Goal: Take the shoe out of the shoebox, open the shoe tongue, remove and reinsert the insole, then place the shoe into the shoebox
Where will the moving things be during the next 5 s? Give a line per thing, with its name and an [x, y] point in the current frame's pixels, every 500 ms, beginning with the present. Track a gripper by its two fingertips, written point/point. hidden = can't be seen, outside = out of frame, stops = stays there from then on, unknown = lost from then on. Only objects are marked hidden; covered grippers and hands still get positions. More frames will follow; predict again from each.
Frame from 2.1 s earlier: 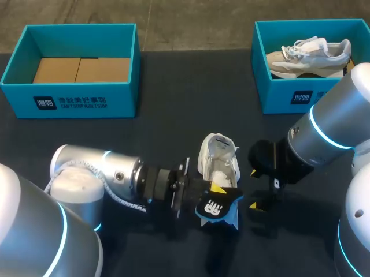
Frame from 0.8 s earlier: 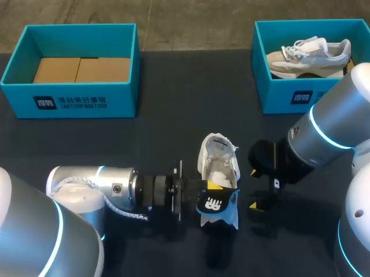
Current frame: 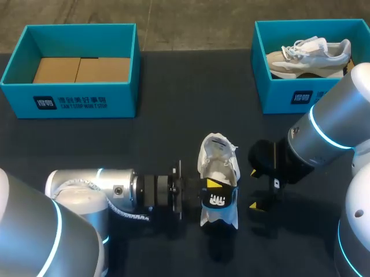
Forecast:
black and blue insole: [219, 193] [220, 189] [222, 189] [223, 191] [225, 192] [226, 194] [226, 194] [224, 191] [222, 187] stops
robot's left gripper: [221, 188]/[221, 190] [222, 185]/[222, 187] [223, 185]/[223, 186] [223, 186]/[224, 189] [223, 185]/[223, 192] [225, 183]/[225, 191] [228, 187]/[228, 190] [229, 189]/[229, 191] [224, 187]/[224, 189] [223, 184]/[223, 186] [226, 185]/[226, 190]

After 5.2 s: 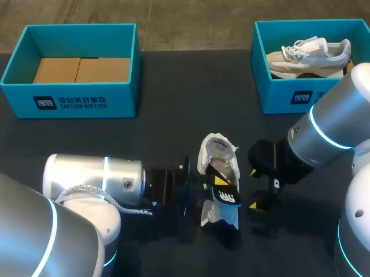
black and blue insole: [223, 185] [223, 183] [223, 181] [223, 180] [223, 180] [223, 180] [223, 179] [223, 178] stops

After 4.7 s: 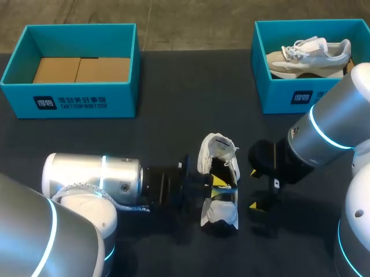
robot's left gripper: [225, 184]/[225, 190] [224, 186]/[224, 188] [225, 182]/[225, 184] [228, 182]/[227, 188] [226, 188]/[225, 190] [225, 184]/[225, 186] [228, 183]/[226, 191] [222, 189]/[221, 191] [222, 186]/[222, 187] [224, 182]/[222, 192] [217, 183]/[214, 193]

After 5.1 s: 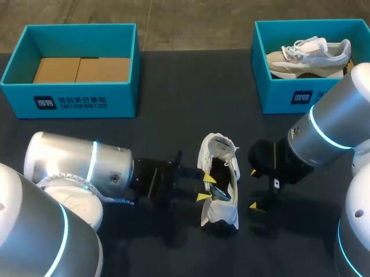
robot's left gripper: [214, 183]/[211, 194] [202, 177]/[198, 186] [193, 176]/[193, 177] [192, 175]/[192, 175] [193, 174]/[192, 174] [195, 175]/[195, 175] [204, 176]/[204, 176] [211, 177]/[211, 177] [216, 182]/[215, 182] [216, 191]/[215, 190] [212, 187]/[211, 187]
robot's right gripper: [254, 207]/[254, 179] [254, 207]/[254, 179] [266, 203]/[264, 174] [297, 193]/[293, 164] [305, 191]/[300, 162] [320, 184]/[314, 154] [334, 180]/[326, 151] stops

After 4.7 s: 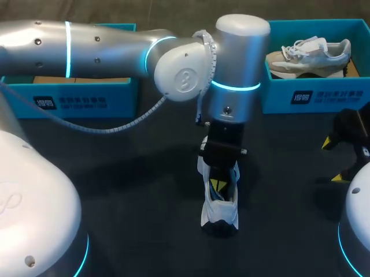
robot's left gripper: [218, 189]/[217, 189] [210, 189]/[210, 189] [212, 196]/[211, 196] [210, 203]/[209, 203] [218, 209]/[217, 209] [220, 198]/[219, 198] [217, 206]/[216, 206] [219, 206]/[218, 206] [216, 199]/[216, 199] [212, 204]/[211, 204] [220, 203]/[219, 202]

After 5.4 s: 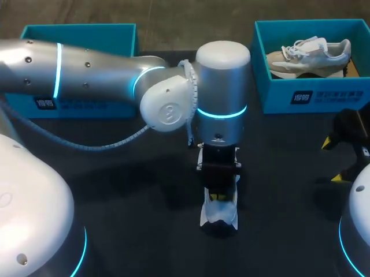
robot's left gripper: [218, 201]/[217, 200] [218, 198]/[218, 198] [222, 189]/[221, 189] [218, 182]/[217, 182] [227, 183]/[213, 182] [233, 180]/[202, 180] [233, 174]/[201, 175] [234, 160]/[202, 162] [234, 151]/[203, 152] [222, 147]/[207, 148] [222, 167]/[212, 167]

